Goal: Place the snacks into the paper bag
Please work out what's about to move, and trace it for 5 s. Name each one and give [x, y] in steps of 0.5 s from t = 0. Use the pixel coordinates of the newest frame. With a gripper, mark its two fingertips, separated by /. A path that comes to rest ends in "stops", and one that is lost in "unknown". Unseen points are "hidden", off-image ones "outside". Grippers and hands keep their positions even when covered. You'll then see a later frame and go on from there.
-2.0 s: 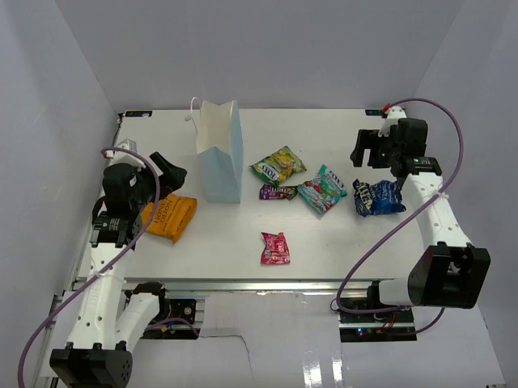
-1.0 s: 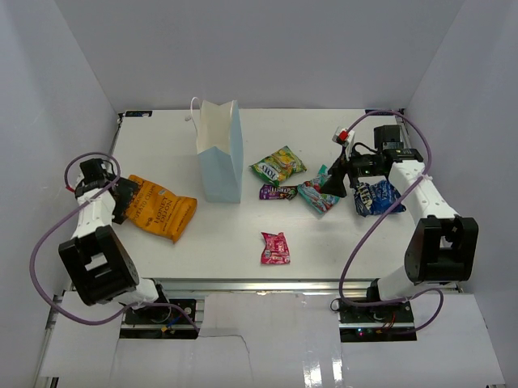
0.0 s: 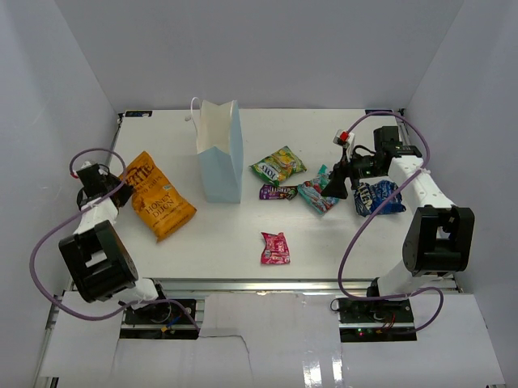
orange chip bag: [157, 196] [139, 161] [130, 120] [119, 74] [162, 42] [183, 47] [212, 56] [218, 53] [224, 57] [217, 60] [211, 66]
robot's left gripper: [133, 189]/[133, 189] [125, 152]/[125, 152] [112, 116]/[112, 116] [103, 58]/[103, 58] [144, 17]/[144, 17] [172, 24]/[172, 24] [192, 32]/[192, 32] [194, 17]/[194, 17] [213, 36]/[213, 36] [207, 42]/[207, 42] [205, 47]/[205, 47]

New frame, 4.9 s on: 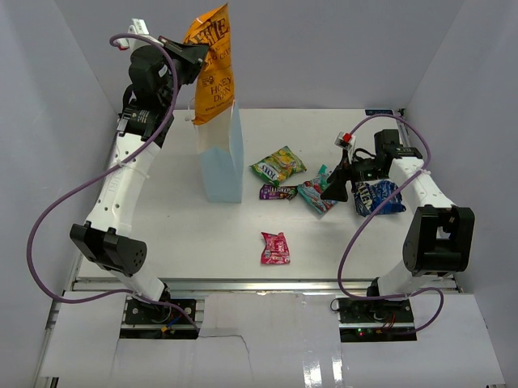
orange chip bag: [211, 65] [212, 69] [209, 69] [206, 73] [207, 83] [212, 118] [213, 147] stops
teal candy bag: [322, 190] [322, 190] [322, 190] [322, 190] [322, 190] [322, 190] [322, 190] [322, 190] [324, 189] [324, 181] [264, 133]
robot's left gripper: [205, 46]/[205, 46] [204, 54]/[204, 54] [202, 52]/[202, 52] [195, 50]/[195, 50] [201, 67]/[201, 67] [205, 80]/[206, 80] [194, 83]/[208, 72] [149, 134]/[176, 125] [159, 186]/[183, 177] [179, 193]/[201, 186] [179, 192]/[201, 187]
robot's right gripper: [320, 196]/[326, 182] [320, 197]/[326, 183] [320, 197]/[326, 183] [320, 198]/[326, 184] [320, 199]/[326, 185] [320, 200]/[326, 185] [314, 199]/[326, 186] [311, 179]/[333, 178] [312, 179]/[330, 181] [324, 182]/[324, 182] [264, 128]/[265, 127]

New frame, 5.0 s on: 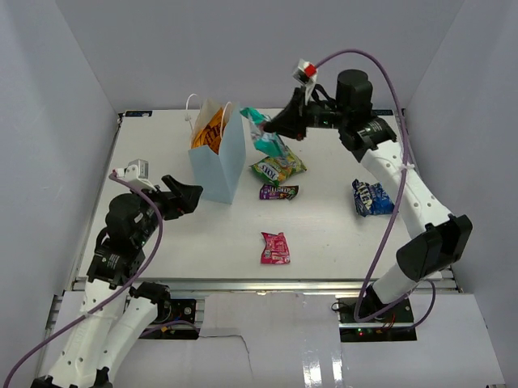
teal candy bag: [265, 133] [213, 116] [190, 102] [205, 103] [211, 109] [212, 115] hidden hidden hidden hidden hidden
green and yellow candy bag: [278, 166] [278, 166] [278, 166] [278, 166] [278, 166] [278, 166] [278, 166] [278, 166] [278, 166] [276, 164] [292, 166]
robot's left gripper: [179, 192]/[201, 187] [168, 196]/[190, 191] [164, 201]/[187, 194] [165, 200]/[187, 194] [165, 201]/[187, 195] [165, 201]/[187, 194] [164, 201]/[186, 195] [181, 202]/[203, 198] [198, 212]/[216, 206] [198, 214]/[213, 203] [216, 210]/[230, 199]
robot's right gripper: [264, 128]/[264, 127] [184, 91]/[184, 91] [196, 93]/[197, 93] [209, 95]/[209, 95] [214, 102]/[215, 101] [213, 107]/[216, 106] [201, 118]/[217, 106] [276, 132]/[291, 114] [284, 177]/[304, 185] [281, 161]/[294, 171] [301, 162]/[302, 163]

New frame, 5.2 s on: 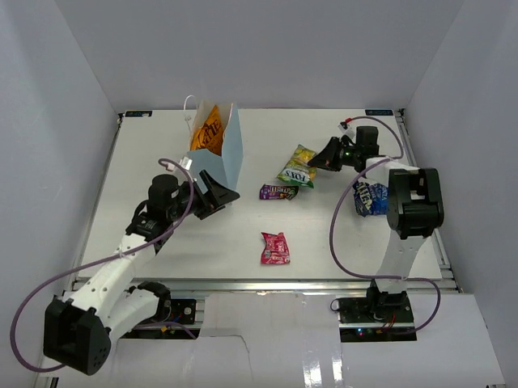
green and yellow candy bag: [300, 167] [299, 191] [291, 204] [282, 204] [228, 126] [207, 89] [219, 109] [231, 144] stops
dark blue chip bag: [379, 197] [379, 197] [379, 197] [379, 197] [379, 197] [379, 197] [379, 197] [379, 197] [378, 197] [376, 197] [362, 197]
robot's left gripper: [225, 205]/[238, 195] [259, 192]/[274, 187] [283, 198]/[294, 196] [279, 198]/[281, 198] [223, 124]/[227, 123] [201, 85]/[205, 84] [212, 102]/[216, 102] [208, 103]/[233, 99] [203, 140]/[228, 144] [221, 177]/[238, 177] [247, 185]/[260, 180]
robot's right gripper: [307, 163]/[308, 163] [306, 186]/[306, 186] [297, 196]/[297, 195] [297, 198]/[297, 189] [314, 182]/[323, 167] [324, 178]/[336, 164] [334, 175]/[348, 163] [343, 169]/[361, 159] [368, 184]/[394, 184] [357, 200]/[365, 203] [351, 200]/[352, 200]

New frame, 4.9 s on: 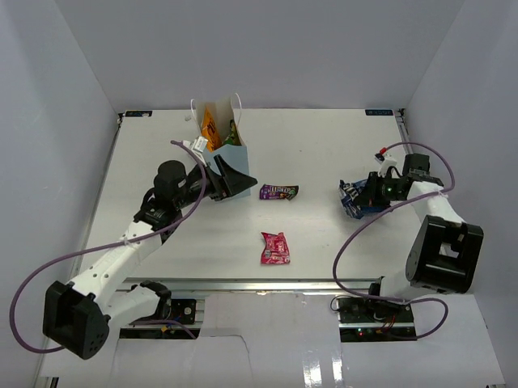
dark blue chip bag: [365, 198] [345, 194] [323, 195] [325, 200] [291, 149] [224, 88] [212, 100] [217, 114] [220, 125] [225, 132] [224, 131]
robot's left gripper: [243, 184]/[256, 181] [279, 185]/[292, 177] [309, 195]/[324, 187] [324, 195]/[327, 195] [288, 152]/[290, 152] [209, 85]/[212, 84] [206, 97]/[209, 96] [210, 111]/[212, 111] [213, 109]/[216, 108] [202, 106]/[227, 102] [197, 101]/[212, 98]
robot's right gripper: [353, 202]/[353, 202] [337, 206]/[337, 205] [319, 210]/[319, 210] [317, 211]/[317, 208] [318, 220]/[323, 194] [319, 219]/[326, 195] [322, 219]/[330, 195] [323, 216]/[331, 193] [323, 217]/[331, 194] [322, 215]/[331, 193] [320, 211]/[329, 191]

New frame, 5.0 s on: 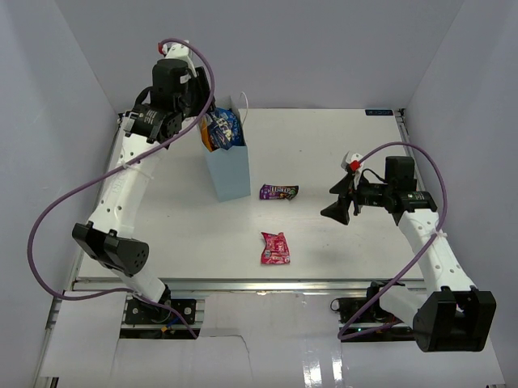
purple candy packet: [278, 192] [278, 192] [278, 192] [278, 192] [278, 192] [278, 192] [281, 196] [280, 200] [226, 121] [214, 106] [221, 112]
robot's left gripper: [197, 101]/[213, 98] [206, 115]/[211, 114] [216, 127]/[224, 125] [215, 132]/[226, 130] [213, 139]/[229, 136] [185, 126]/[213, 124] [179, 185]/[204, 183] [193, 204]/[215, 201] [198, 211]/[219, 210] [196, 214]/[216, 213] [204, 214]/[224, 213]
robot's right gripper: [320, 211]/[329, 191] [320, 210]/[329, 190] [320, 209]/[329, 190] [320, 209]/[329, 189] [311, 213]/[318, 191] [286, 198]/[288, 176] [280, 201]/[281, 186] [283, 208]/[283, 206] [216, 105]/[217, 103] [218, 106]/[221, 102] [218, 115]/[234, 92]

